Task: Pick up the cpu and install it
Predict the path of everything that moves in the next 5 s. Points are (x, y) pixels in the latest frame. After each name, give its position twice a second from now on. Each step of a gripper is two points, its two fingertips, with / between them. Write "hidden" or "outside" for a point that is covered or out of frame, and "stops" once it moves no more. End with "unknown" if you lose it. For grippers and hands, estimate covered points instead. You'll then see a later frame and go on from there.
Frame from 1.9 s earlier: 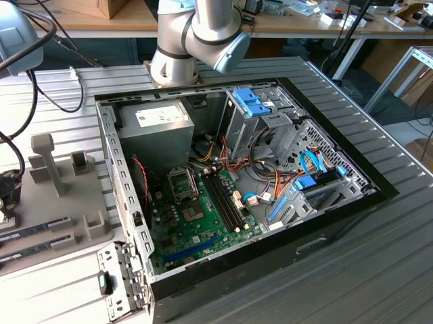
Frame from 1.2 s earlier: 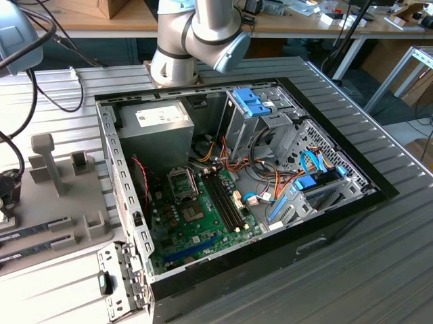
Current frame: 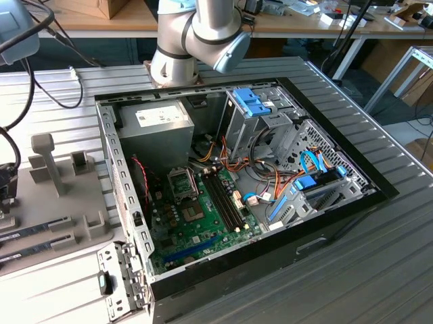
gripper: (5, 209)/outside (3, 208)/outside (2, 207)/outside (2, 206)/outside (1, 205)/outside (0, 204)/outside outside outside outside stops

